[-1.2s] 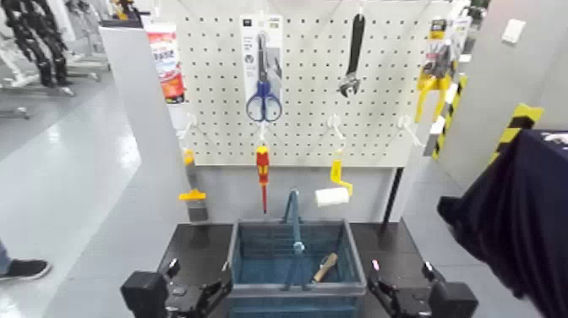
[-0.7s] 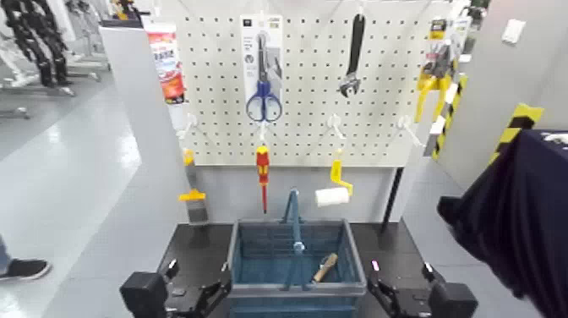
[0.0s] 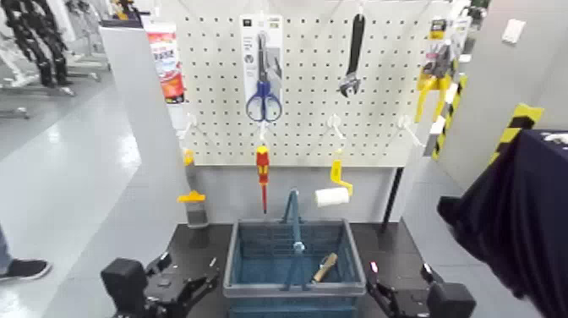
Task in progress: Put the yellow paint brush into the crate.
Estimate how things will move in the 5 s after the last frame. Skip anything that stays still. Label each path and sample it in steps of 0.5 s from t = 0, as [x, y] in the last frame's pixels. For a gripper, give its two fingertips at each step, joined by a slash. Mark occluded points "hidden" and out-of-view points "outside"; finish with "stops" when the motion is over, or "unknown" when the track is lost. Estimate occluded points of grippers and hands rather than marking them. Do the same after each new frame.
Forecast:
robot's left gripper: [170, 259]/[217, 264] [143, 238]/[188, 246] [139, 220]/[180, 232] [145, 208]/[182, 221] [154, 192]/[187, 208] [163, 179]/[193, 197] [178, 164]/[205, 183] [193, 164]/[209, 175] [201, 168]/[202, 169] [205, 165]/[207, 166] [205, 164]/[206, 165]
robot's right gripper: [372, 271]/[424, 270] [371, 271]/[422, 270] [369, 271]/[420, 270] [368, 270]/[419, 269] [365, 269]/[416, 268] [362, 268]/[413, 266] stops

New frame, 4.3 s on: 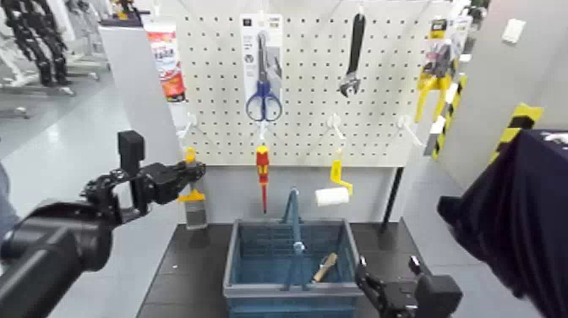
yellow and gray paint brush: [193, 190] [189, 188] [185, 186] [182, 181] [184, 175] [195, 181] [218, 199] [241, 217] [257, 235] [264, 252] [265, 256]
robot's left gripper: [202, 167]/[203, 167] [208, 165]/[209, 166] [194, 160]/[196, 161] [191, 157]/[193, 157] [187, 145]/[189, 146] [193, 143]/[194, 143] [208, 157]/[209, 157] [232, 180]/[233, 180] [256, 209]/[257, 209] [256, 219]/[268, 217] [235, 207]/[267, 205]

